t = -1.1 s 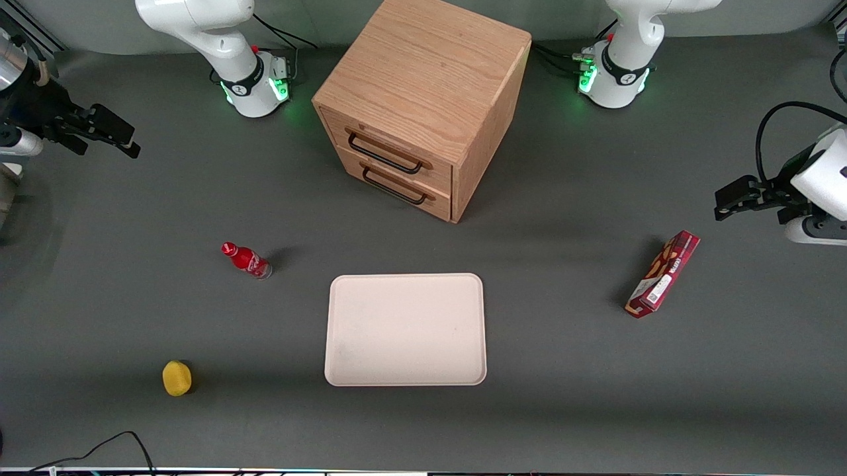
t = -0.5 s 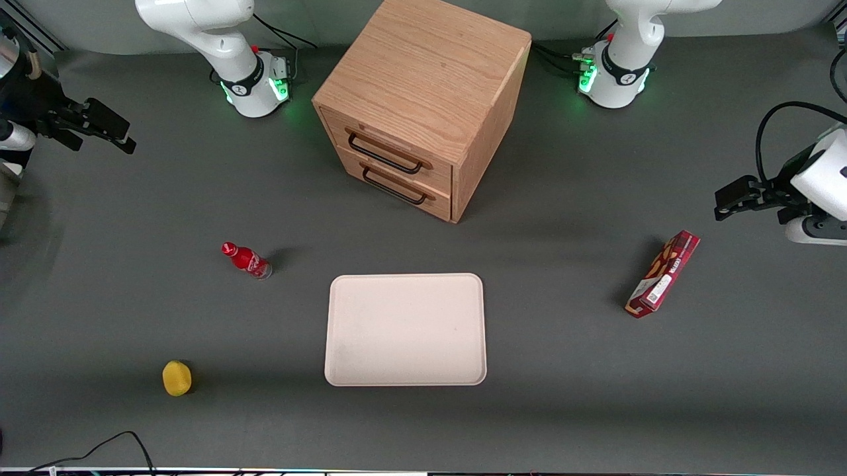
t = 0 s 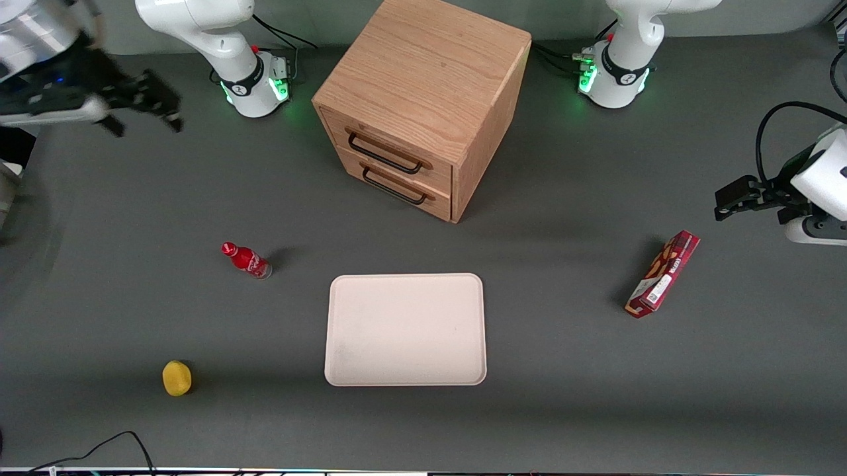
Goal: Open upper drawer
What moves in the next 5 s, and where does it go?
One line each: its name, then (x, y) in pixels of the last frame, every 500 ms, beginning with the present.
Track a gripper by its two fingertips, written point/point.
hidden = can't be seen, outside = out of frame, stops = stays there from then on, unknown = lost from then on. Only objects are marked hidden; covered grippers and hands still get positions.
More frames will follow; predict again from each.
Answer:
wooden upper drawer with black handle: (418, 98) (418, 98) (418, 98) (418, 98) (418, 98) (418, 98) (418, 98) (418, 98) (408, 116) (396, 137) (385, 156)
gripper: (127, 133)/(180, 128) (237, 115)/(283, 89) (298, 141)/(322, 96) (338, 166)/(356, 125) (349, 179)/(368, 141) (358, 182)/(377, 146) (362, 189)/(381, 154) (365, 192)/(385, 157) (361, 204)/(381, 170) (344, 238)/(365, 205) (331, 253)/(353, 220)

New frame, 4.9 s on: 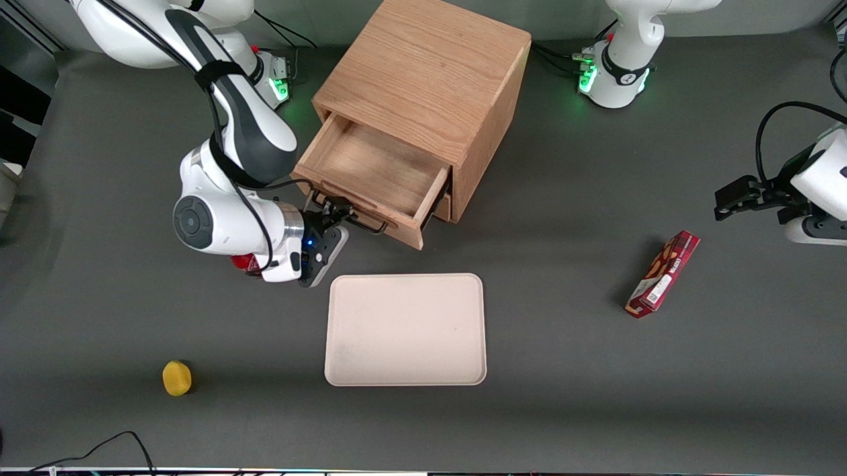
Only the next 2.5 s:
wooden upper drawer with black handle: (386, 153) (376, 171) (366, 186) (362, 192) stops
gripper: (333, 249)/(355, 216) (322, 270)/(344, 238) (307, 285)/(329, 252) (297, 283)/(320, 249) (253, 226)/(289, 189) (117, 160)/(174, 149)

